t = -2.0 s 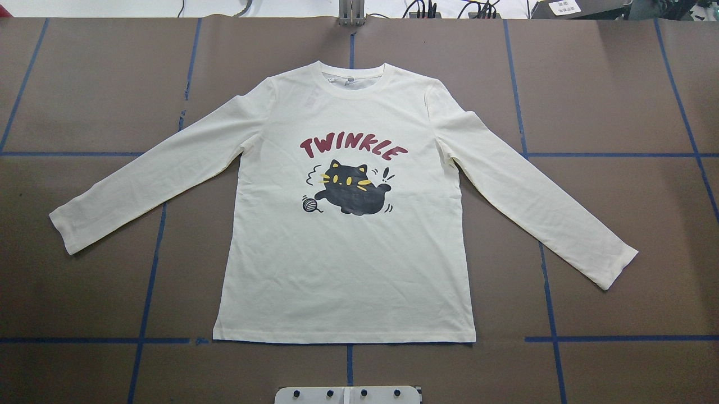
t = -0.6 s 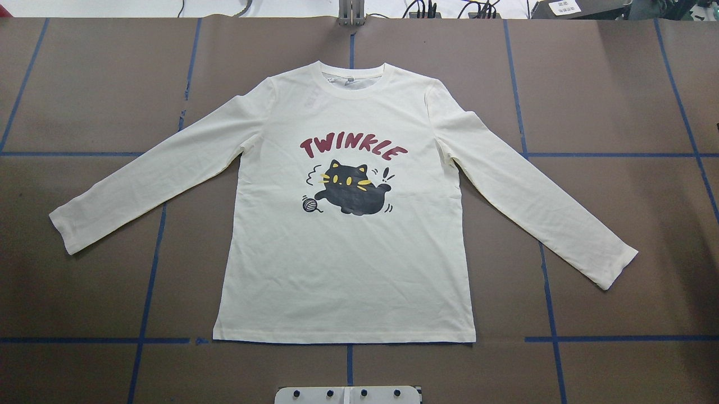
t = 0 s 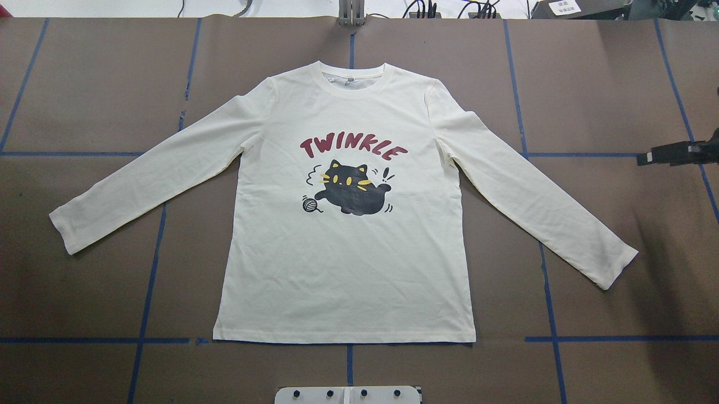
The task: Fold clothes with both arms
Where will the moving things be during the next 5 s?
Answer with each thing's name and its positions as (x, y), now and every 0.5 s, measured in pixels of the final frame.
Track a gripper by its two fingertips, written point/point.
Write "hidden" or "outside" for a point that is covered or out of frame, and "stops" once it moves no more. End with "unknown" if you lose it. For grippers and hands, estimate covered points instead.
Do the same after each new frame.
white long-sleeve cat shirt: (346, 203) (346, 203) (346, 203) (346, 203) (346, 203) (346, 203) (346, 203) (344, 202) (340, 200) (330, 199) (323, 200)
robot's right gripper: (639, 160)/(671, 160) (597, 191)/(625, 196) (589, 217)/(614, 222) (607, 240)/(633, 244) (611, 247)/(637, 251) (611, 248)/(636, 251) (617, 247)/(618, 247) (601, 230)/(601, 230) (527, 166)/(528, 166) (422, 73)/(423, 73) (330, 77)/(331, 77)

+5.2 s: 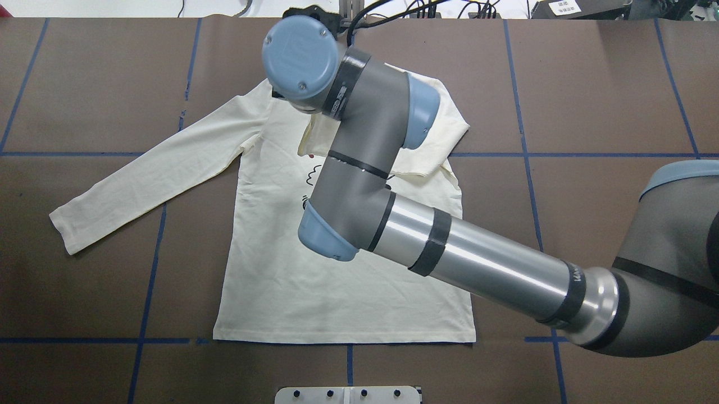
robot's left gripper: outside outside outside outside outside outside/(26, 172) (30, 208)/(58, 237) (44, 235)/(72, 263) (53, 241)/(76, 265) (64, 242)/(80, 258) (80, 233)/(83, 237)
robot's right gripper: (314, 98)/(315, 98) (268, 110)/(270, 110) (230, 97)/(254, 104) (255, 67)/(301, 80) (385, 55)/(431, 57) (531, 58)/(574, 51) (612, 82)/(654, 72) (623, 90)/(665, 80) stops

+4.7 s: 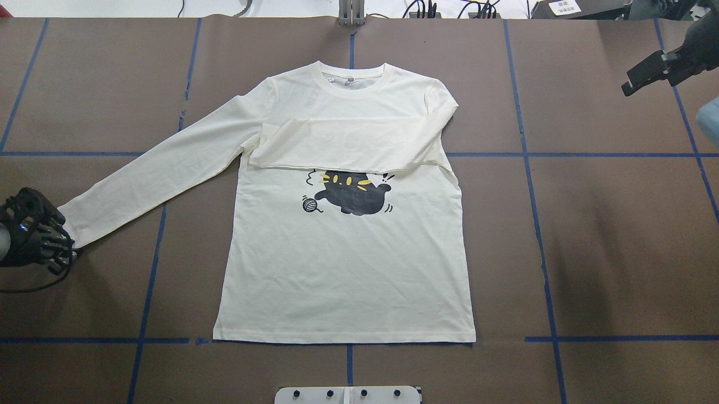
white long-sleeve cat shirt: (319, 203) (325, 202) (332, 202) (340, 201) (346, 204) stops
robot's left gripper: (72, 243)/(81, 252) (94, 214)/(95, 215) (138, 120)/(139, 121) (225, 43)/(227, 44) (358, 63)/(360, 64) (393, 120)/(395, 120) (425, 127)/(428, 128) (396, 114)/(436, 124) (304, 64)/(343, 83) (173, 10)/(208, 40) outside/(158, 30)
robot's right gripper: (625, 92)/(667, 83) (625, 92)/(668, 82) (624, 91)/(667, 82) (625, 92)/(668, 82) (629, 92)/(672, 83) (631, 94)/(674, 85) (631, 94)/(674, 85) (620, 84)/(662, 75) (552, 75)/(593, 62) (456, 93)/(499, 81) (393, 118)/(427, 106)

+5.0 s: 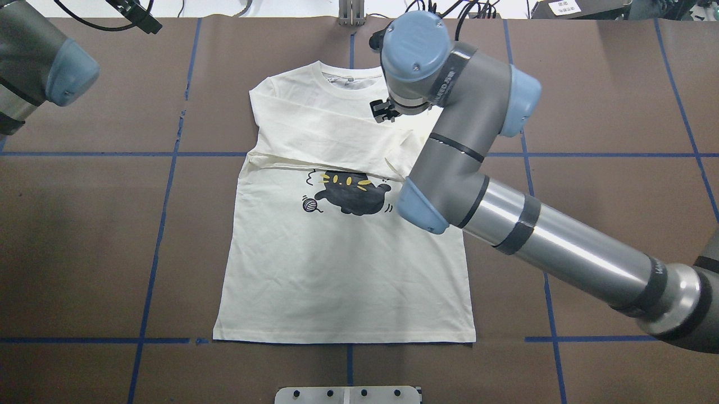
robot's right gripper: (391, 118)/(425, 107) (371, 140)/(394, 131) (378, 149)/(397, 140) (381, 156)/(399, 147) (383, 160)/(400, 152) (388, 161)/(401, 154) (395, 156)/(395, 156) (418, 142)/(419, 142) (444, 135)/(444, 134) (451, 131)/(455, 129) (428, 126)/(459, 113)

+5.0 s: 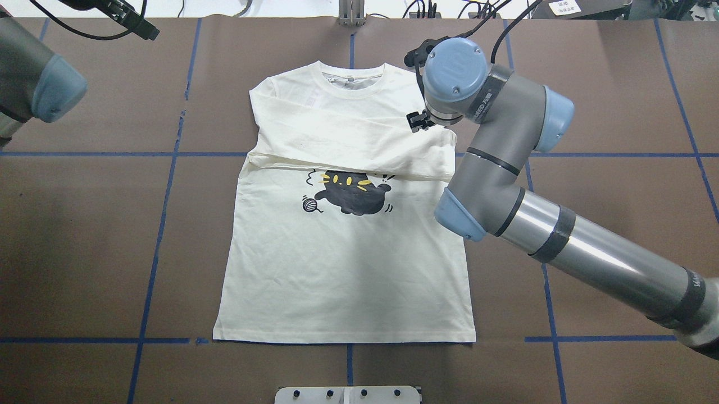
robot's left gripper: (119, 8)/(155, 36) (127, 82)/(164, 103) (184, 184)/(219, 190) (219, 281)/(246, 280) (211, 324)/(239, 322) (210, 328)/(235, 326) (214, 329)/(236, 327) (214, 330)/(235, 328) (213, 330)/(235, 328) (214, 331)/(236, 329) (223, 331)/(234, 330)
robot's right gripper: (427, 126)/(459, 113) (431, 148)/(476, 147) (452, 221)/(493, 231) (464, 274)/(501, 288) (466, 279)/(504, 294) stops

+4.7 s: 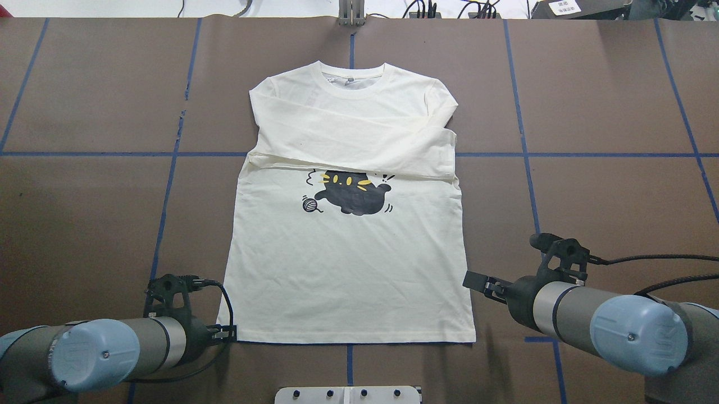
white long-sleeve cat shirt: (347, 206) (347, 206) (347, 206) (348, 206) (348, 206) (348, 206) (348, 206) (349, 211) (353, 224) (351, 258) (354, 221)
robot's left gripper: (217, 331)/(236, 330) (228, 330)/(229, 330) (228, 328)/(229, 328) (230, 320)/(231, 319) (230, 311)/(231, 311) (230, 310)/(231, 310) (230, 310)/(231, 310) (230, 310)/(231, 310) (224, 313)/(225, 313) (187, 332)/(188, 332) (212, 230)/(214, 230)
robot's right gripper: (466, 279)/(505, 294) (466, 280)/(505, 294) (465, 286)/(501, 301) (468, 306)/(494, 319) (458, 315)/(483, 327) (458, 324)/(481, 334) (460, 328)/(480, 337) (469, 332)/(470, 333) (476, 327)/(477, 328) (501, 339)/(503, 340) (501, 270)/(502, 271)

